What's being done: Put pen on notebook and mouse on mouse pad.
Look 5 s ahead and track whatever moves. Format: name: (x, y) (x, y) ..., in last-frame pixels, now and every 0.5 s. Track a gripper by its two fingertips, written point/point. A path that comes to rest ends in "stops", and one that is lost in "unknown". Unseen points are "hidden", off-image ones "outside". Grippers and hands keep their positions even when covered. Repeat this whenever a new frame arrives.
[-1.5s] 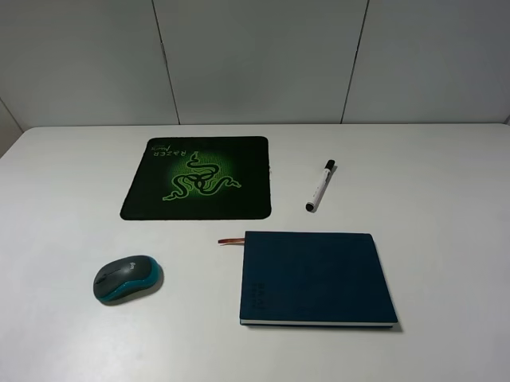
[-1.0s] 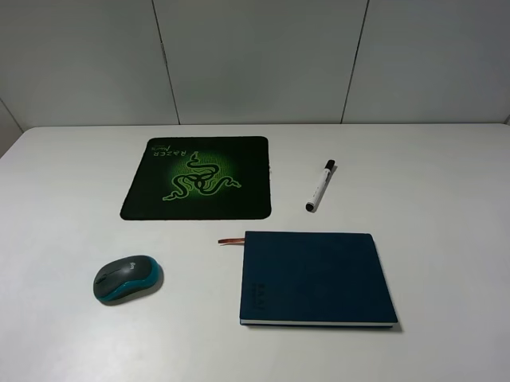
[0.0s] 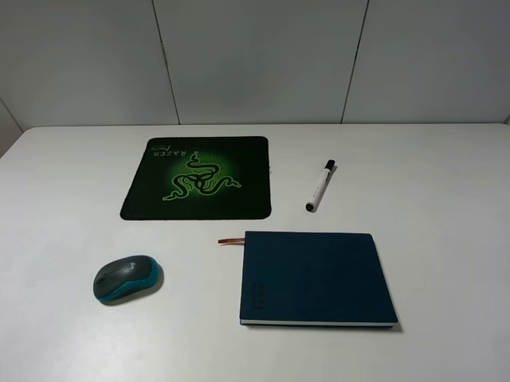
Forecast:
left gripper: outside outside (2, 275)/(14, 258) (32, 276)/(45, 261) (79, 281)/(86, 257) (115, 290)/(110, 254) (137, 301)/(121, 259) (142, 307)/(125, 262) (138, 303)/(124, 264) (134, 299)/(124, 265) (130, 293)/(121, 261)

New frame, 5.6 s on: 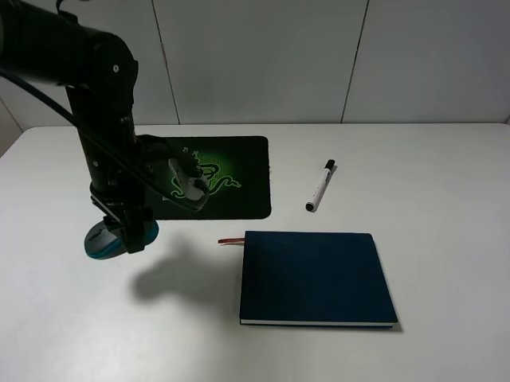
grey and teal mouse: (121, 238) (143, 199) (164, 170) (182, 174) (199, 177) stops
left gripper: (136, 251)/(125, 224) (159, 211)/(147, 187) (180, 182)/(167, 159) (196, 185)/(181, 163) (213, 189)/(196, 167) (215, 188)/(194, 165) (224, 188)/(187, 157) (219, 155)/(178, 126) (214, 121)/(168, 95) (192, 105)/(139, 78) (158, 108)/(98, 79)

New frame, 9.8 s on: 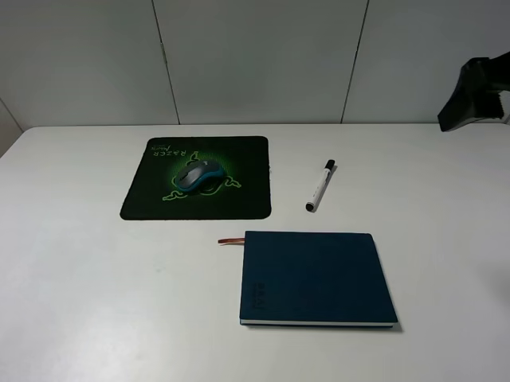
white marker pen with black cap: (320, 185) (320, 185) (320, 185) (320, 185) (320, 185) (320, 185) (320, 185) (320, 185) (325, 187) (332, 189) (336, 190)
right gripper: (441, 128)/(508, 122) (371, 124)/(436, 116) (328, 138)/(386, 133) (316, 163)/(370, 160) (308, 166)/(361, 168) (305, 179)/(358, 183) (308, 188)/(359, 190) (310, 190)/(360, 190) (316, 189)/(355, 190) (325, 190)/(347, 190) (331, 190)/(341, 190)

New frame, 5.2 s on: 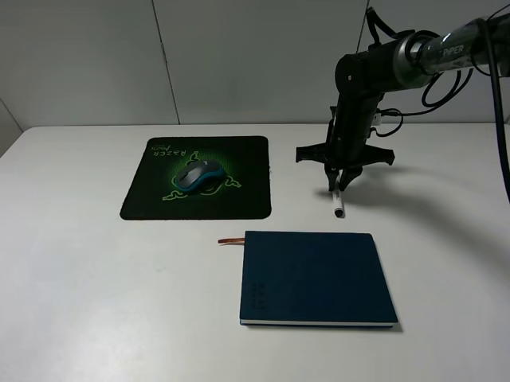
white marker pen with black cap: (336, 190) (342, 196) (344, 182) (353, 171) (361, 156) (346, 176) (324, 226) (324, 263) (314, 267) (308, 264) (307, 265)
right gripper: (331, 190)/(341, 190) (336, 196)/(346, 196) (339, 183)/(349, 182) (347, 172)/(358, 170) (356, 158)/(368, 156) (341, 179)/(352, 174) (317, 228)/(328, 220) (319, 267)/(328, 259) (311, 271)/(320, 263) (305, 269)/(314, 261) (303, 270)/(312, 262)

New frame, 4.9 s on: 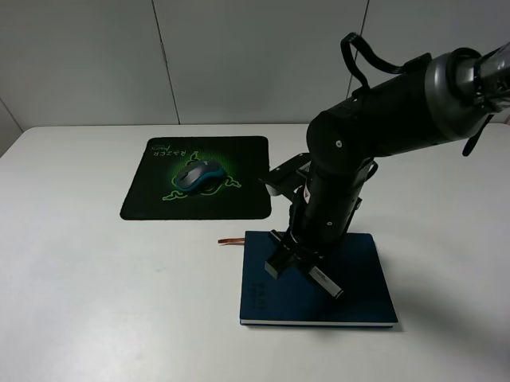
right gripper: (304, 270)/(312, 262) (303, 274)/(312, 265) (295, 290)/(326, 254) (293, 285)/(332, 242) (304, 269)/(349, 224) (328, 252)/(380, 206) (388, 264)/(430, 219) (457, 284)/(486, 239) outside outside outside

